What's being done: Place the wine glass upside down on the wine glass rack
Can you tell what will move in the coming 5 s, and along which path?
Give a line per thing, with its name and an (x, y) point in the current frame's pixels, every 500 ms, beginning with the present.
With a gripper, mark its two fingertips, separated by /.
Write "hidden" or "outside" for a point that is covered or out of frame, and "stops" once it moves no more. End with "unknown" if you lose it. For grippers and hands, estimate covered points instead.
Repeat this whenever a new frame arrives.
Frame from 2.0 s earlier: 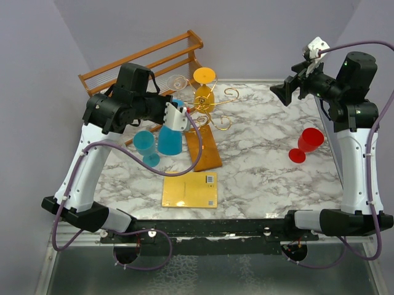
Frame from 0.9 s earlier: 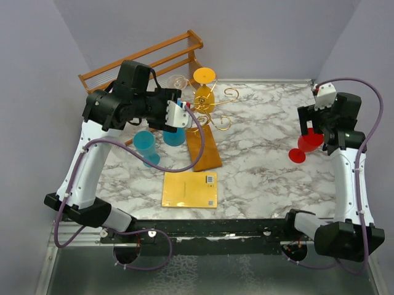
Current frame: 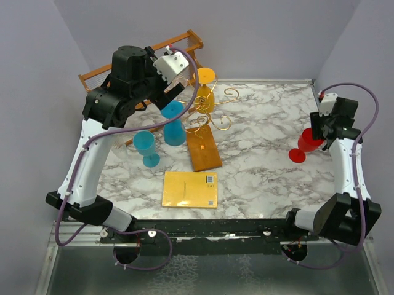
red wine glass: (307, 144) (303, 144) (300, 125) (289, 66) (274, 51) (266, 54) (264, 58) (245, 48) (219, 33) (240, 57) (236, 85)
robot's left gripper: (153, 70)/(171, 92) (154, 71)/(172, 92) (152, 66)/(173, 87) (167, 46)/(192, 61) (205, 51)/(220, 56) (222, 56)/(231, 59) (233, 61)/(234, 61) (210, 48)/(210, 49) (185, 27)/(186, 27) (214, 40)/(214, 40) (225, 65)/(225, 66)
robot's right gripper: (316, 133)/(330, 132) (317, 140)/(321, 139) (313, 117)/(314, 117) (311, 50)/(313, 50) (293, 39)/(294, 38) (285, 44)/(286, 43) (283, 47)/(284, 46) (279, 54)/(292, 43) (284, 58)/(302, 44) (289, 59)/(308, 45) (294, 58)/(315, 44)

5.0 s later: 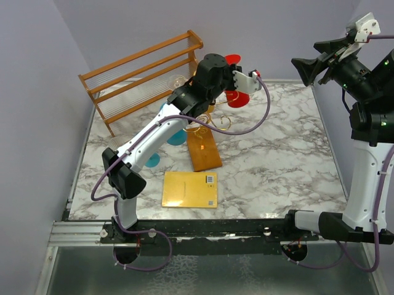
red wine glass: (236, 85) (227, 101) (223, 108) (223, 115) (225, 116) (234, 114) (234, 111) (232, 111) (230, 113) (226, 109) (225, 108)
robot's left gripper: (225, 65)/(225, 66) (222, 78)/(222, 79) (220, 85)/(220, 86) (220, 91)/(220, 92) (223, 93)/(223, 94) (232, 91)/(231, 92) (230, 88)/(230, 88) (225, 90)/(225, 91) (223, 93)/(223, 94) (221, 93)/(221, 99) (213, 85)/(215, 104)
robot's right gripper: (294, 58)/(315, 43) (293, 59)/(313, 46) (292, 61)/(312, 47) (291, 62)/(311, 50) (291, 64)/(310, 51) (292, 64)/(311, 52) (291, 65)/(311, 52) (292, 65)/(312, 52) (292, 66)/(312, 53) (292, 66)/(313, 53) (294, 64)/(319, 49)

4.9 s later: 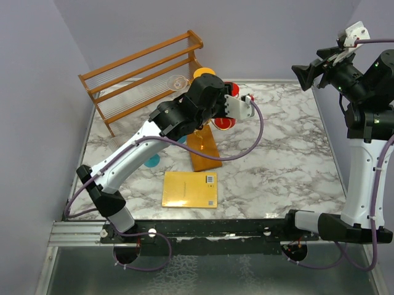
light blue wine glass: (146, 147) (146, 147) (146, 147) (146, 147) (146, 147) (146, 147) (146, 141) (143, 122) (135, 75) (183, 44) (222, 42)
robot's left gripper: (215, 86)/(216, 102) (185, 67)/(198, 96) (96, 83)/(126, 96) (117, 114)/(135, 124) (133, 123)/(142, 132) (137, 132)/(142, 137) (142, 135)/(142, 136) (136, 109)/(136, 109) (120, 64)/(120, 64) (150, 24)/(151, 24) (204, 31)/(204, 32)
robot's right gripper: (294, 65)/(317, 51) (295, 69)/(323, 51) (291, 79)/(316, 61) (286, 84)/(309, 65) (283, 89)/(305, 72) (283, 91)/(305, 74) (283, 91)/(305, 74) (283, 91)/(305, 74) (281, 84)/(302, 68) (276, 77)/(296, 63) (263, 75)/(276, 65)

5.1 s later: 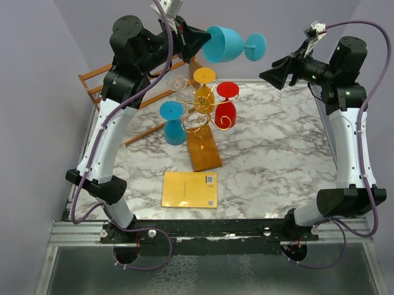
light blue wine glass: (232, 45) (235, 45) (237, 47) (238, 48) (244, 52) (252, 67) (250, 108) (240, 133) (233, 131) (226, 125) (217, 129)
robot's left gripper: (208, 33)/(209, 33) (212, 34)/(212, 34) (216, 35)/(216, 35) (218, 37)/(218, 37) (210, 45)/(221, 56) (184, 40)/(205, 61) (176, 39)/(197, 60) (155, 34)/(179, 53) (144, 29)/(170, 47) stops
robot's right gripper: (261, 74)/(272, 64) (258, 64)/(265, 58) (260, 56)/(264, 53) (262, 52)/(263, 51) (269, 49)/(270, 48) (291, 47)/(292, 46) (282, 86)/(283, 85) (254, 108)/(254, 107) (245, 104)/(245, 103) (235, 104)/(235, 102) (224, 109)/(224, 107)

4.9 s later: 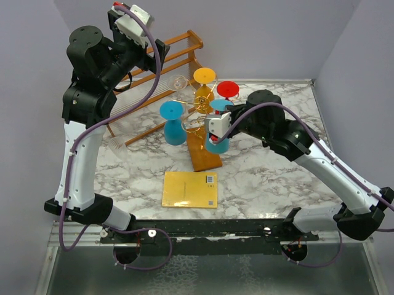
light blue wine glass: (218, 128) (216, 133) (217, 139) (220, 141) (222, 139) (224, 133) stops
robot's left gripper: (142, 27)/(168, 45) (141, 27)/(168, 45) (140, 28)/(167, 46) (138, 28)/(166, 46) (137, 29)/(164, 47) (134, 48)/(158, 69) (115, 77)/(136, 95) (93, 106)/(115, 119) (98, 127)/(115, 136) (110, 137)/(118, 142) (118, 143)/(120, 144)
robot's right gripper: (226, 108)/(226, 106) (223, 112)/(223, 111) (225, 116)/(225, 114) (230, 118)/(230, 117) (232, 118)/(232, 116) (233, 120)/(233, 114) (236, 124)/(237, 113) (261, 121)/(266, 105) (260, 130)/(269, 115) stops

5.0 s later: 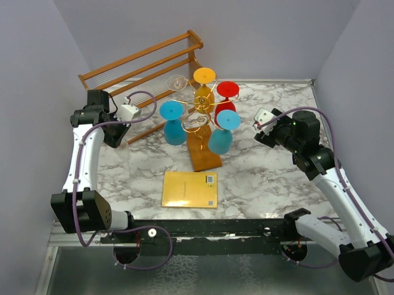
clear champagne flute: (124, 155) (122, 136) (122, 79) (148, 32) (172, 32) (192, 48) (197, 53) (199, 55) (207, 60) (221, 88) (219, 136)
robot's left gripper: (118, 143)/(120, 144) (115, 124)/(115, 124) (110, 73)/(111, 74) (127, 28)/(128, 28) (151, 29)/(152, 29) (172, 47)/(172, 47) (177, 50)/(178, 50) (180, 51)/(181, 51) (177, 54)/(182, 57) (157, 50)/(173, 58) (150, 50)/(169, 59)
robot's right gripper: (261, 131)/(271, 116) (267, 126)/(279, 112) (274, 99)/(293, 85) (271, 69)/(293, 56) (249, 62)/(266, 50) (244, 59)/(256, 49) (240, 55)/(248, 50) (241, 53)/(242, 53) (248, 51)/(249, 51) (258, 62)/(259, 61) (246, 96)/(246, 95)

